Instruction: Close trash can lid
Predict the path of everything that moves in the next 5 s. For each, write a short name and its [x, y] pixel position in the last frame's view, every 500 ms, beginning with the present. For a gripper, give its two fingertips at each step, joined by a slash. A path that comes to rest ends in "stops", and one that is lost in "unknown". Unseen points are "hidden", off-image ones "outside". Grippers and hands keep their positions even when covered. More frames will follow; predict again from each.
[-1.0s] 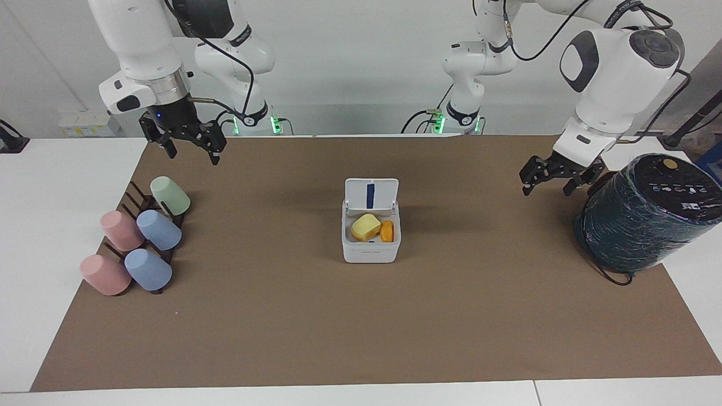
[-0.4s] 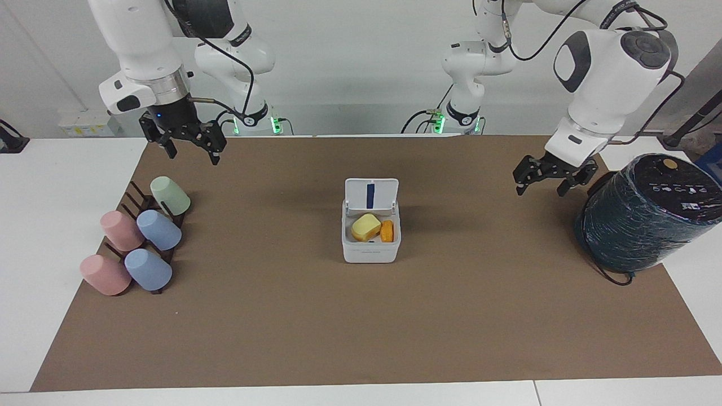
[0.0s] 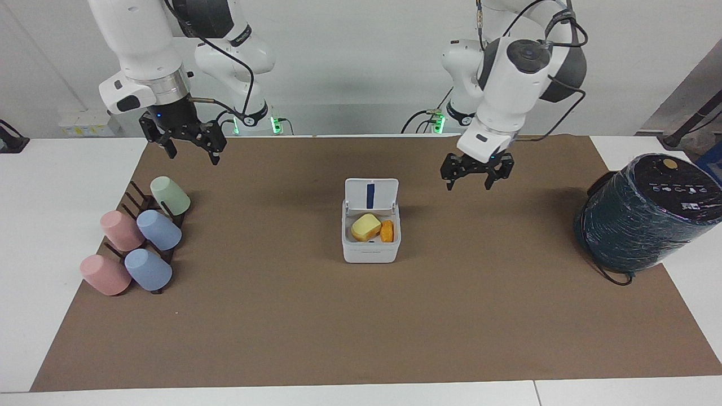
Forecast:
white trash can lid: [371, 194] [371, 194] [371, 194] [371, 195] [371, 196] [371, 194] [371, 194] [371, 194] [371, 199] [370, 207] [370, 216]
right gripper: [449, 189]/[489, 189] [405, 174]/[441, 173] [378, 177]/[408, 169] [382, 181]/[404, 168] [379, 182]/[402, 170] [372, 179]/[403, 174] [365, 179]/[399, 180] [361, 180]/[397, 182] [358, 189]/[394, 194] [355, 204]/[391, 208] [353, 217]/[389, 220]

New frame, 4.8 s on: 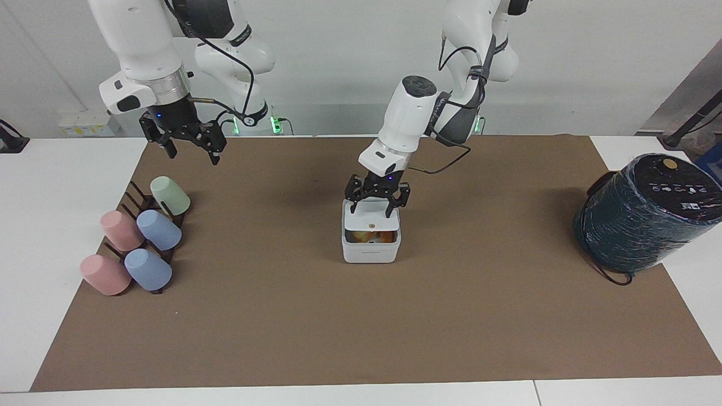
right gripper: [352, 213]/[388, 218] [355, 222]/[390, 223] [358, 230]/[391, 229] [356, 231]/[391, 229] [355, 232]/[388, 230] [355, 233]/[388, 231] [358, 235]/[393, 234] [381, 237]/[419, 238] [431, 236]/[469, 235] [477, 233]/[516, 232] [504, 227]/[544, 226]

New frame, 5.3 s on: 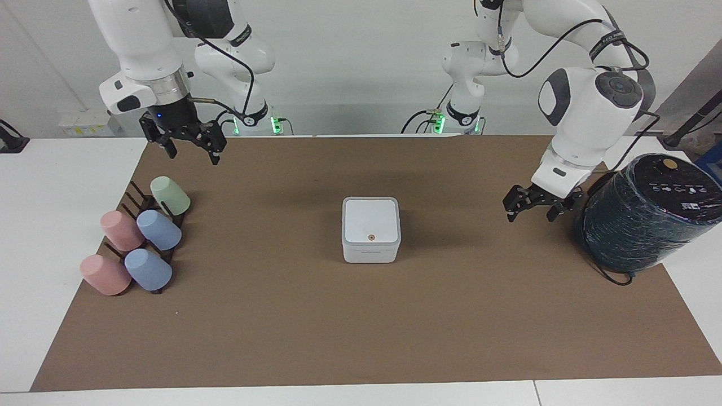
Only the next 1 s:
right gripper: [510, 221]/[551, 221] [518, 189]/[558, 188] [519, 176]/[560, 176]

